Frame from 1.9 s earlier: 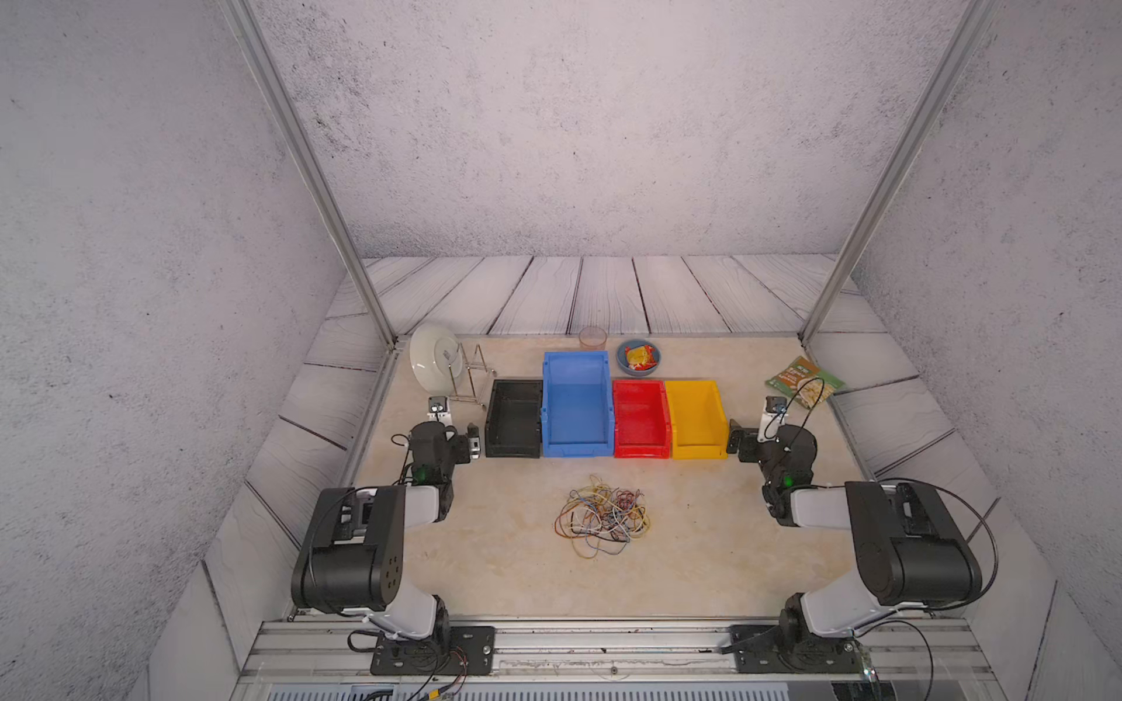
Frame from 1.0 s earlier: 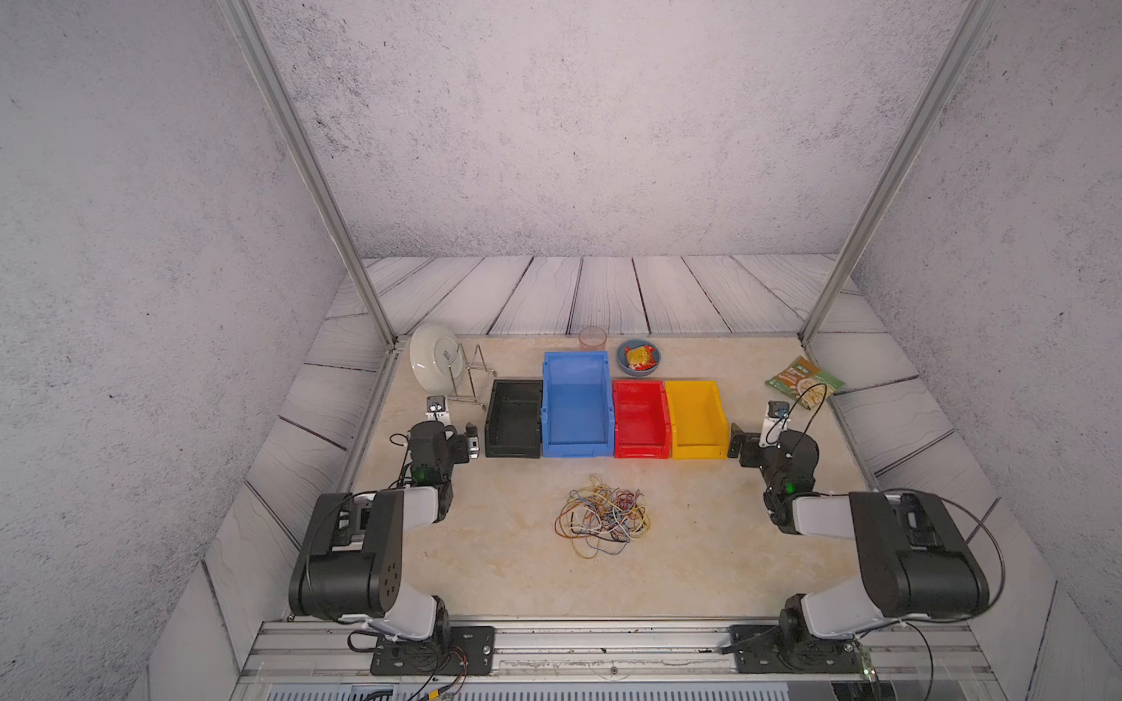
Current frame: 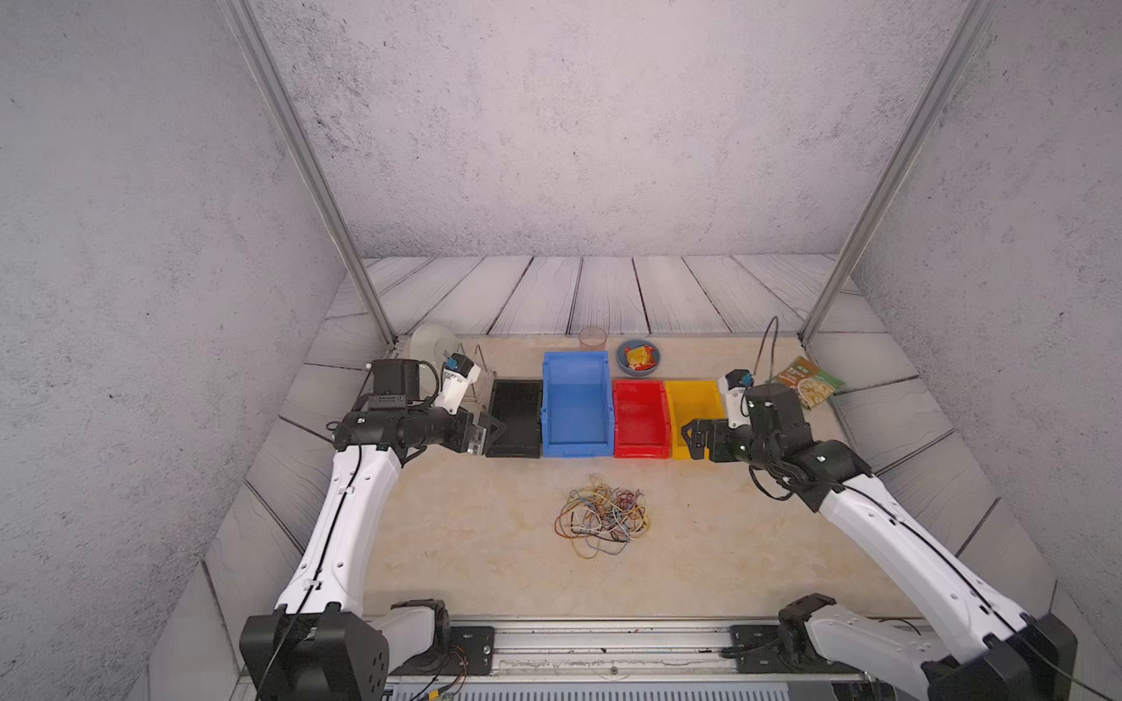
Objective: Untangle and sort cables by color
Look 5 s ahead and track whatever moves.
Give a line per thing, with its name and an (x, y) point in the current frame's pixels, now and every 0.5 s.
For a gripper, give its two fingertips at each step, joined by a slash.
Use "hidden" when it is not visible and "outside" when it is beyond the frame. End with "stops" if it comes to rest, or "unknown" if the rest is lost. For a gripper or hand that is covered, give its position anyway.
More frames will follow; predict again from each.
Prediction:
blue cable: (603, 519) (603, 519) (603, 519) (603, 519) (603, 519) (603, 519) (606, 506) (611, 482) stops
white cable: (607, 513) (607, 513) (607, 513) (607, 513) (607, 513) (607, 515) (611, 497) (619, 469) (621, 463) (623, 472) (626, 481)
red cable: (605, 517) (605, 517) (605, 517) (605, 517) (605, 517) (605, 517) (606, 502) (617, 476) (621, 468) (622, 476) (624, 484)
yellow cable: (605, 520) (605, 520) (605, 520) (605, 520) (605, 520) (605, 520) (612, 505) (622, 480) (625, 475) (627, 485) (628, 493)
black cable: (598, 520) (598, 520) (598, 520) (598, 520) (598, 520) (598, 520) (603, 508) (614, 484) (618, 478) (620, 488) (622, 496)
robot's left gripper: (467, 415)/(503, 428) (479, 423)/(509, 435) (497, 448)/(518, 467) (523, 474)/(537, 501) (523, 476)/(535, 504) (521, 475)/(534, 502) (527, 466)/(540, 487) (569, 450)/(582, 464) (568, 435)/(585, 455) (597, 437)/(605, 453) (599, 439)/(599, 440)
robot's right gripper: (685, 429)/(729, 429) (615, 444)/(651, 434) (600, 452)/(629, 441) (600, 490)/(622, 476) (589, 492)/(602, 476) (594, 504)/(598, 497) (601, 484)/(602, 483) (619, 433)/(620, 432) (626, 440)/(627, 439) (627, 455)/(628, 454) (629, 459)/(630, 458)

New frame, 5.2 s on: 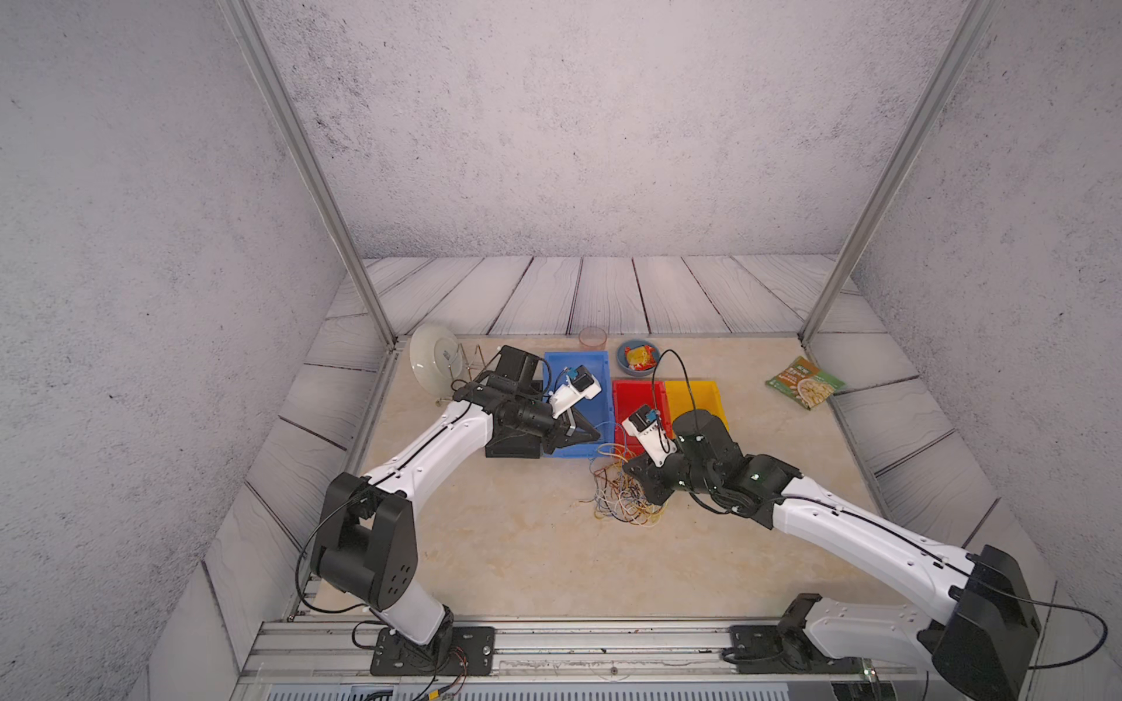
blue cable: (612, 480) (596, 457) (582, 429) (554, 383) (529, 342) (553, 374) (567, 402) stops
white cable: (626, 484) (628, 510) (629, 516) stops
red cable: (624, 487) (624, 510) (624, 515) stops
yellow cable: (628, 496) (626, 519) (627, 524) stops
robot's left gripper: (598, 435)/(598, 435) (591, 386)/(592, 386) (561, 353)/(561, 353) (503, 298)/(504, 299) (506, 300)/(506, 300) (557, 357)/(558, 357) (574, 370)/(574, 370) (561, 362)/(577, 381) (552, 337)/(573, 364) (509, 401)/(532, 421) (480, 416)/(506, 430)
robot's right gripper: (624, 468)/(625, 467) (623, 497)/(624, 496) (626, 505)/(627, 504) (627, 506)/(628, 505) (627, 504)/(632, 499) (634, 471)/(648, 457) (657, 451)/(675, 437) (648, 474)/(667, 462) (631, 508)/(649, 496) (601, 520)/(617, 503) (585, 521)/(589, 518)

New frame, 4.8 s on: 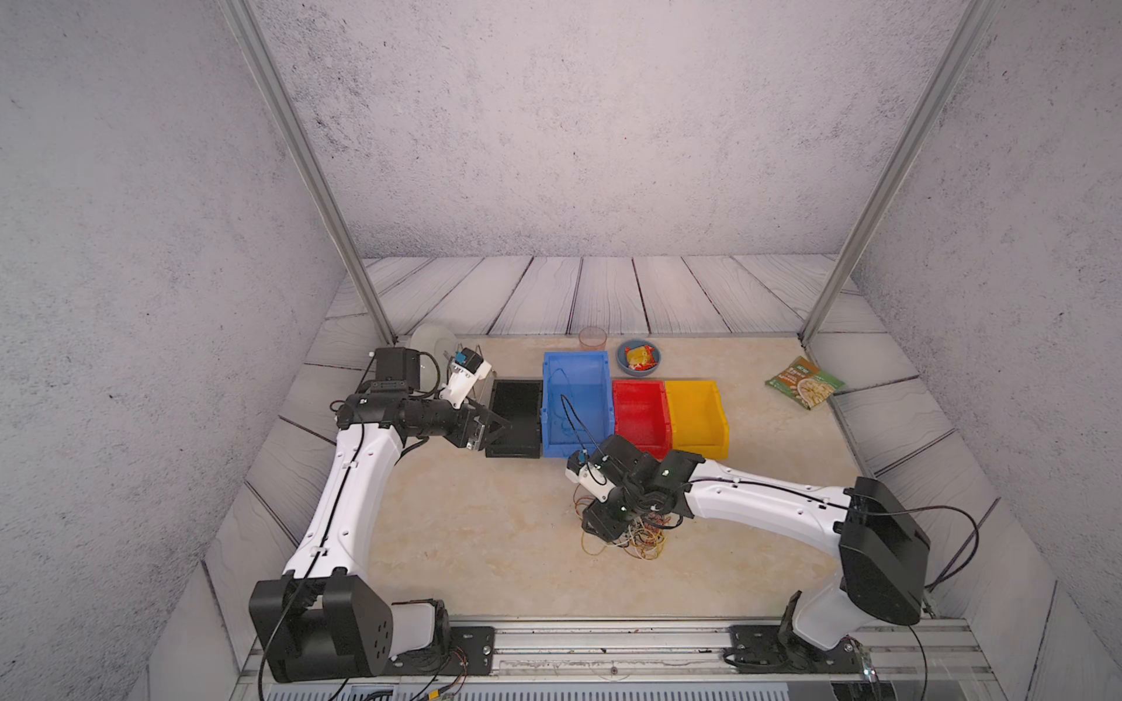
white cable: (633, 522) (631, 522) (631, 504) (644, 479) (667, 453) (697, 421) (725, 396) (715, 385) (717, 375) (719, 383) (720, 395)
red cable: (628, 519) (628, 519) (625, 514) (624, 509) (628, 505) (645, 500) (669, 497) (671, 494) (664, 495) (655, 504) (645, 513)
yellow cable: (629, 529) (629, 529) (625, 522) (621, 516) (622, 513) (640, 513) (664, 515) (668, 513) (661, 512) (650, 524) (639, 539)
black cable: (615, 517) (615, 517) (613, 513) (612, 512) (615, 514) (631, 518) (652, 522) (657, 523) (651, 519) (641, 529) (630, 541)
robot's left gripper: (483, 410)/(509, 426) (485, 419)/(509, 434) (517, 422)/(534, 440) (583, 425)/(591, 449) (618, 430)/(621, 455) (633, 439)/(635, 466) (663, 462)/(665, 491) (677, 457)/(677, 485) (688, 459)/(687, 474) (677, 480)/(677, 480) (649, 497)/(648, 498)
robot's right gripper: (584, 528)/(599, 512) (588, 515)/(589, 514) (615, 472)/(615, 471) (642, 430)/(643, 430) (688, 393)/(689, 393) (733, 328)/(734, 327) (763, 283)/(764, 282) (736, 286)/(737, 285) (737, 280)/(738, 280) (763, 275)/(764, 275) (781, 275)/(782, 275)

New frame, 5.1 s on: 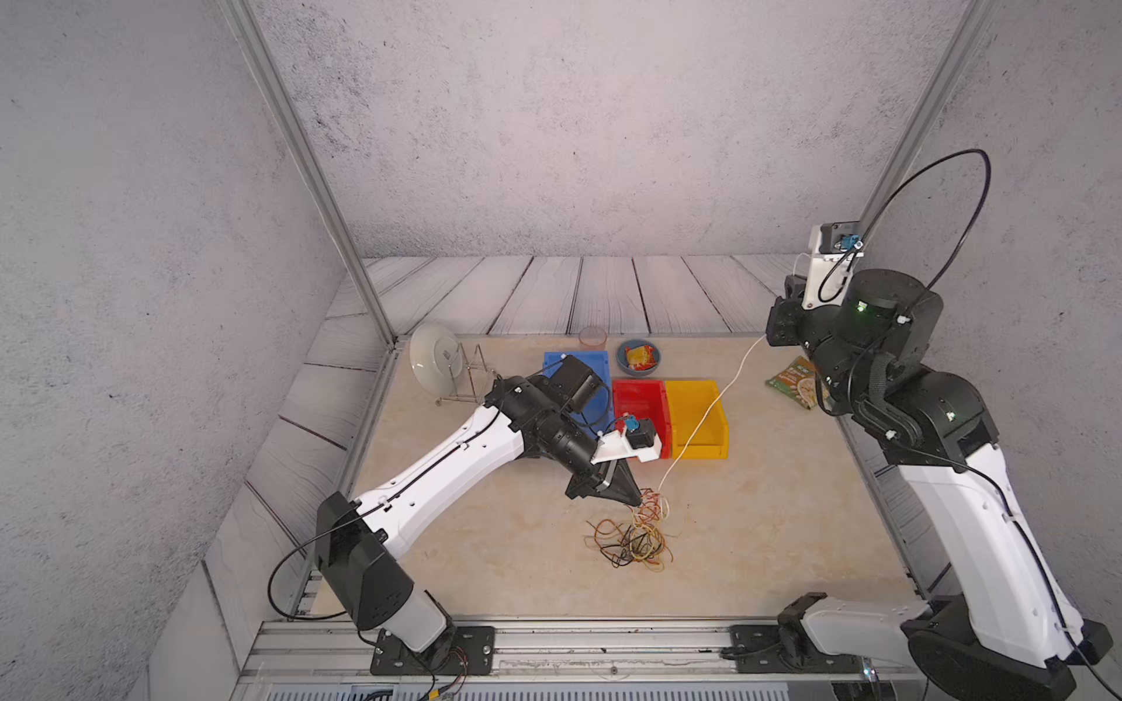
white cable: (721, 398) (705, 394) (698, 394) (706, 385) (710, 387) (736, 372) (791, 360) (813, 352) (791, 343) (774, 323) (744, 318)
red cable: (643, 515) (591, 491) (559, 485) (539, 463) (507, 447) (486, 449) (456, 469) (445, 484) stops
yellow cable: (636, 542) (584, 513) (545, 510) (537, 490) (503, 475) (493, 478) (481, 487) (475, 496) stops
black cable: (628, 543) (577, 517) (547, 515) (541, 500) (517, 487) (502, 491) (492, 498) (483, 502) stops
robot's left gripper: (639, 501)/(638, 502) (568, 485)/(568, 485) (533, 478)/(533, 479) (496, 454)/(496, 455) (444, 437)/(445, 438) (415, 429)/(415, 429) (385, 481)/(386, 481) (383, 469)/(384, 470) (431, 438)/(446, 456) (439, 414)/(458, 433) (445, 422)/(463, 436)
robot's right gripper: (791, 279)/(792, 279) (843, 290)/(844, 290) (880, 288)/(881, 289) (913, 290)/(914, 290) (934, 292)/(935, 293) (946, 293)/(947, 293) (960, 288)/(962, 288) (941, 279)/(942, 279) (833, 257)/(834, 257) (807, 207)/(808, 207) (782, 203)/(783, 203)

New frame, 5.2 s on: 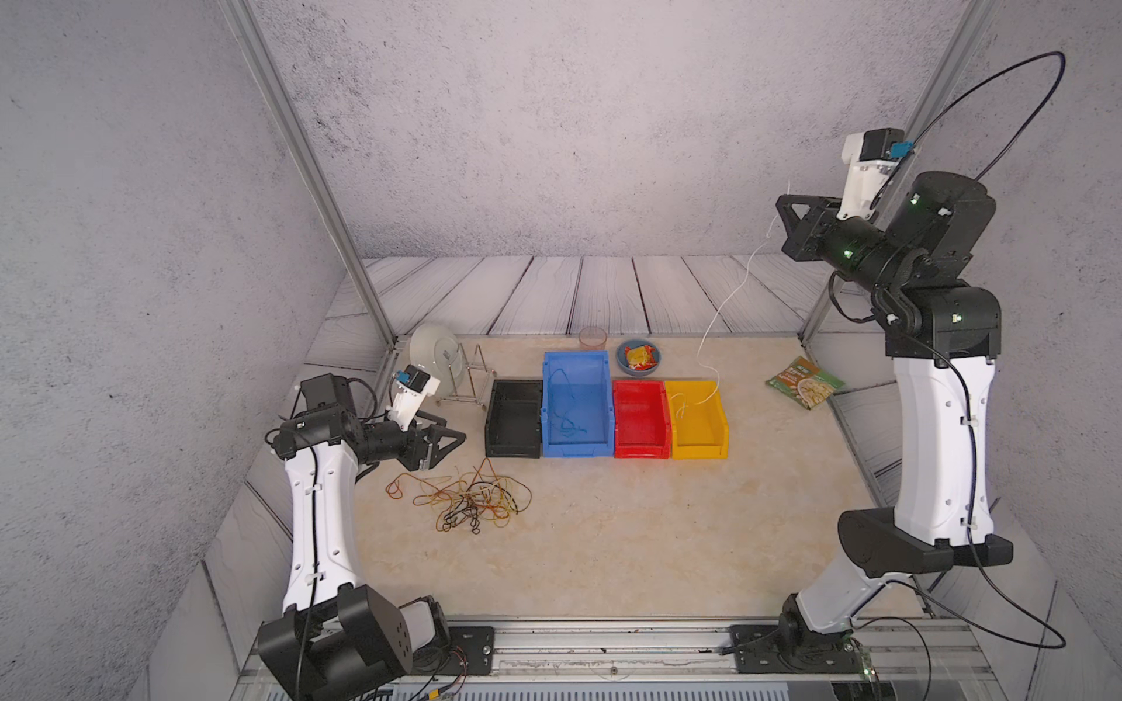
white cable: (728, 319) (721, 334) (714, 349) (707, 362) (695, 392) (690, 412) (692, 418) (694, 426) stops
robot's left gripper: (446, 424)/(465, 437) (448, 428)/(466, 441) (448, 429)/(467, 442) (451, 430)/(469, 442) (456, 428)/(474, 441) (456, 432)/(474, 444) (456, 433)/(474, 444) (456, 434)/(474, 445) (444, 447)/(465, 459) (425, 483)/(448, 498) (424, 492)/(446, 507)
robot's right gripper: (778, 201)/(779, 201) (759, 230)/(759, 230) (751, 225)/(752, 225) (759, 202)/(760, 202) (720, 315)/(721, 315) (725, 323)/(726, 323) (713, 343)/(713, 343) (696, 396)/(697, 396) (686, 415)/(701, 414) (700, 380)/(723, 379) (697, 450)/(720, 444)

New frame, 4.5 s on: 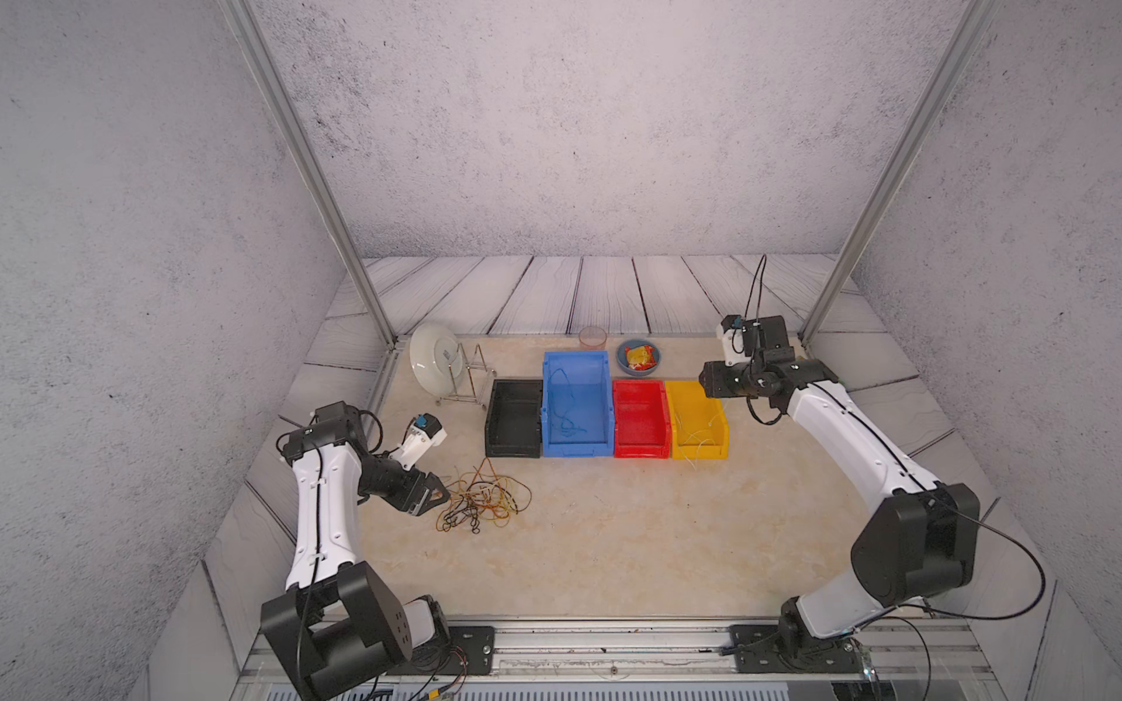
robot's left gripper: (425, 483)/(448, 498) (424, 492)/(446, 507) (427, 494)/(449, 509) (428, 492)/(449, 507) (429, 491)/(450, 506) (430, 491)/(450, 506) (431, 490)/(452, 504) (434, 489)/(454, 504) (435, 489)/(455, 503) (432, 491)/(453, 506) (420, 500)/(446, 521)
robot's right gripper: (700, 380)/(723, 379) (697, 450)/(720, 444) (680, 468)/(699, 462) (694, 448)/(694, 448) (692, 375)/(693, 375) (675, 423)/(675, 423) (663, 370)/(663, 370) (674, 385)/(675, 385) (683, 417)/(684, 417) (682, 420)/(698, 420) (703, 379)/(726, 377)

